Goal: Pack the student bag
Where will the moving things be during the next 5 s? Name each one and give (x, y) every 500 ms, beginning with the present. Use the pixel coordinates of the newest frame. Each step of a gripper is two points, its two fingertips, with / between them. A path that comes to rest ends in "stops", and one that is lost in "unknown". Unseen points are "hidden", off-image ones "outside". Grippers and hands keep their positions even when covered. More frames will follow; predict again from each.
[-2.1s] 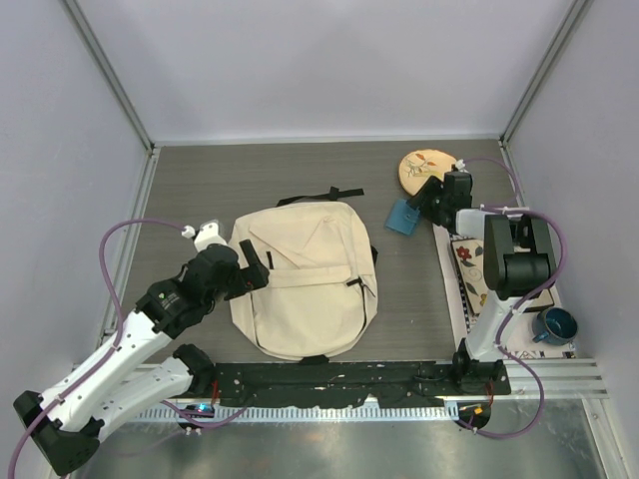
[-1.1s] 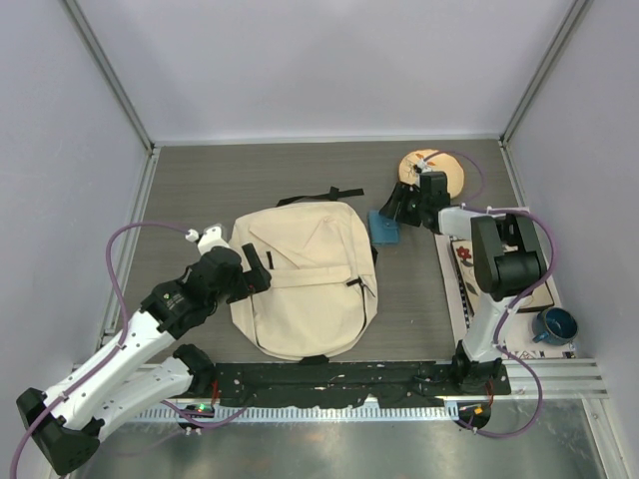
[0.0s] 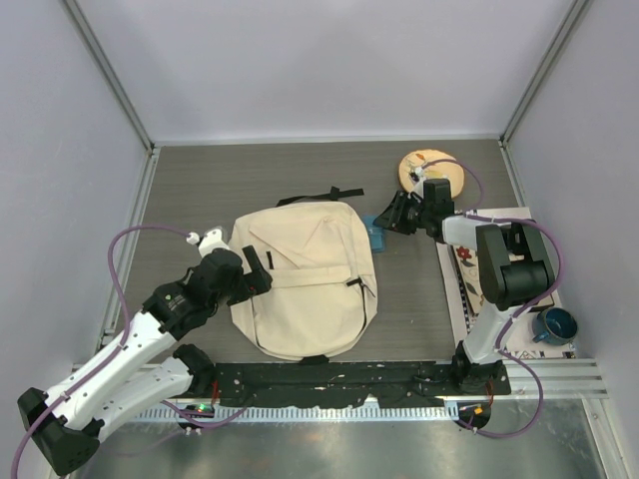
blue wallet: (370, 234) (368, 234) (371, 237) (380, 243) (386, 248) (385, 249) (383, 247) (381, 244) (379, 241) (386, 234) (397, 214)
robot's left gripper: (236, 289)/(269, 277) (237, 290)/(270, 278) (237, 291)/(270, 279) (236, 291)/(269, 279) (237, 291)/(270, 280) (238, 293)/(271, 280) (239, 293)/(272, 281) (239, 294)/(272, 281) (239, 294)/(272, 282) (239, 290)/(271, 277) (266, 255)/(295, 247)
robot's right gripper: (374, 223)/(381, 226) (372, 225)/(379, 228) (377, 228)/(377, 228) (399, 249)/(400, 249) (409, 248)/(422, 256) (399, 240)/(409, 248) (394, 239)/(402, 246) (392, 237)/(396, 241) (392, 234)/(392, 235) (403, 221)/(404, 221) (412, 203)/(412, 203)

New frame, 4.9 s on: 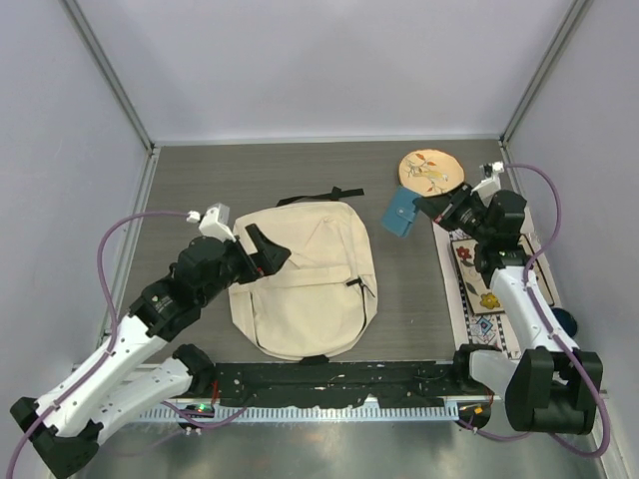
blue wallet: (401, 212) (362, 230) (351, 238) (349, 240) (347, 240) (347, 239) (347, 239) (353, 242) (368, 251) stops
robot's left gripper: (260, 259)/(289, 251) (312, 236)/(336, 236) (337, 226)/(351, 232) (345, 234)/(346, 235) (341, 232)/(343, 233) (341, 232)/(343, 233) (343, 233)/(345, 233) (316, 238)/(338, 235) (289, 251)/(319, 246) (288, 261)/(318, 254) (292, 265)/(316, 259)
robot's right gripper: (415, 201)/(415, 202) (378, 217)/(378, 217) (369, 224)/(369, 224) (368, 226)/(368, 226) (373, 236)/(382, 240) (367, 242)/(371, 243) (357, 243)/(357, 243) (363, 243)/(364, 243) (375, 256)/(376, 258) stops

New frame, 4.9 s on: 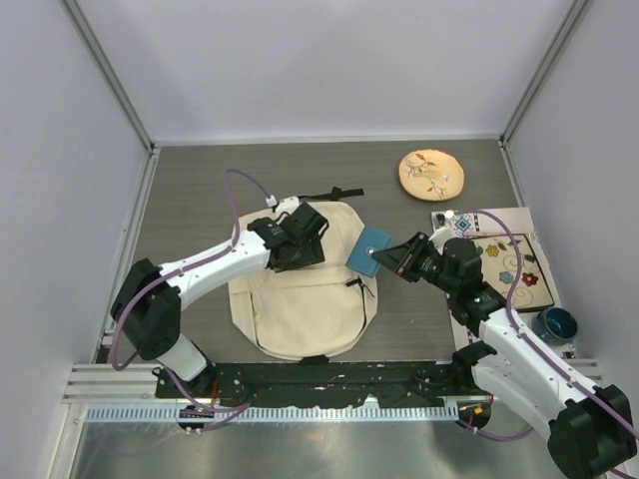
blue wallet: (368, 251) (368, 250) (366, 257) (351, 275) (324, 287) (307, 279) (311, 268) (319, 245) hidden hidden hidden
cream backpack: (304, 278) (304, 278) (304, 278) (304, 278) (304, 278) (304, 277) (307, 274) (316, 266) (318, 262) stops
robot's left gripper: (291, 265)/(316, 259) (297, 263)/(301, 263) (299, 258)/(300, 258) (299, 248)/(300, 248) (298, 244)/(299, 244) (298, 243)/(298, 243) (298, 244)/(298, 244) (306, 240)/(307, 240) (311, 238)/(312, 238) (311, 236)/(311, 236) (294, 240)/(316, 232)
robot's right gripper: (374, 255)/(376, 257) (374, 255)/(376, 256) (373, 261)/(374, 262) (361, 277)/(362, 278) (329, 292)/(330, 294) (315, 280)/(315, 282) (321, 271)/(321, 273) (331, 235)/(331, 236) (313, 239)/(314, 240) (302, 238)/(306, 241) (319, 244)/(337, 252)

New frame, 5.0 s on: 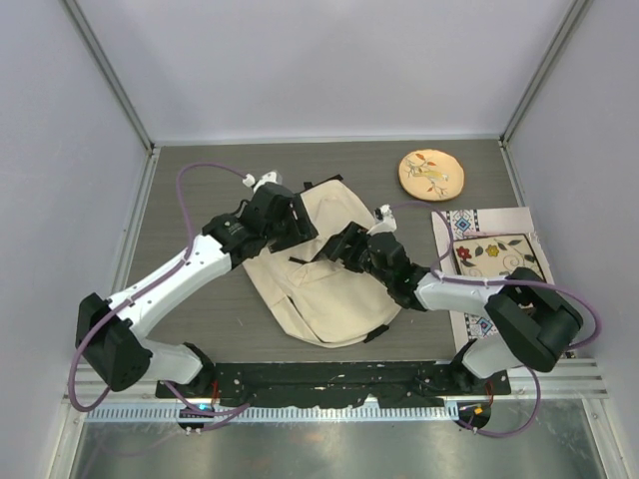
robot's left gripper: (294, 240)/(316, 232) (269, 256)/(296, 245) (266, 279)/(293, 265) (279, 280)/(298, 268) (289, 275)/(291, 274) (289, 270)/(289, 269) stops
robot's right gripper: (319, 245)/(337, 252) (341, 259)/(359, 265) (353, 254)/(374, 255) (334, 261)/(348, 257) (321, 263)/(334, 257) (303, 269)/(320, 258) (294, 271)/(310, 257) (301, 261)/(305, 257) (302, 256)/(303, 256) (313, 252)/(314, 252) (321, 249)/(321, 249)

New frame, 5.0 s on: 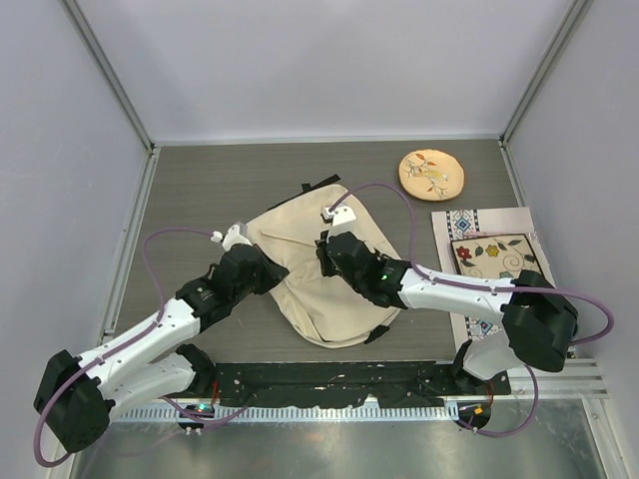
cream backpack: (324, 263) (320, 265) (317, 267) (311, 270) (304, 271) stops
robot's left gripper: (284, 270)/(284, 270) (278, 269)/(279, 268) (273, 269)/(273, 269) (264, 269)/(264, 269) (251, 266)/(252, 266) (238, 264)/(259, 252) (285, 259)/(312, 268) (291, 258)/(315, 271) (306, 272)/(306, 272) (296, 271)/(296, 272) (267, 267)/(296, 270)
robot's right gripper: (321, 249)/(322, 249) (328, 246)/(329, 246) (332, 246)/(333, 246) (331, 249)/(332, 249) (337, 246)/(337, 246) (338, 251)/(339, 251) (337, 251)/(338, 251) (336, 251)/(337, 251) (335, 251)/(336, 250) (346, 243)/(347, 243) (346, 253)/(372, 246)

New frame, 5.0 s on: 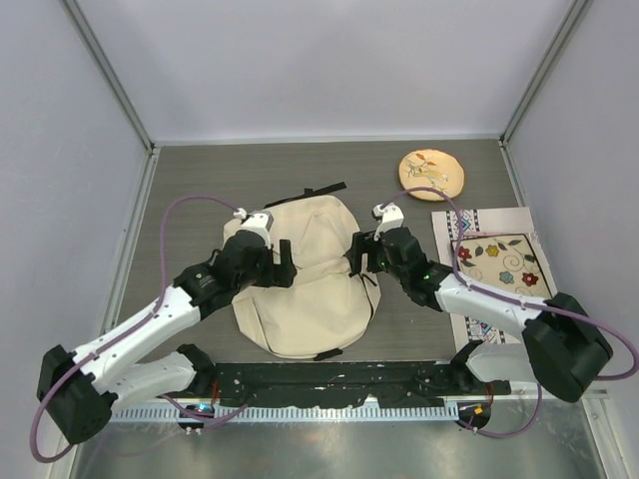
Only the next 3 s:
cream backpack: (302, 274) (302, 274) (302, 274) (310, 263) (310, 257) stops
robot's left gripper: (264, 267)/(295, 270) (219, 286)/(253, 271) (238, 308)/(268, 293) (253, 282)/(285, 271) (231, 271)/(263, 259) (208, 280)/(239, 263) (200, 280)/(231, 261)
robot's right gripper: (347, 253)/(374, 247) (378, 245)/(409, 250) (353, 269)/(375, 279) (344, 280)/(364, 287) (376, 243)/(408, 249) (414, 240)/(447, 254) (429, 237)/(464, 248)

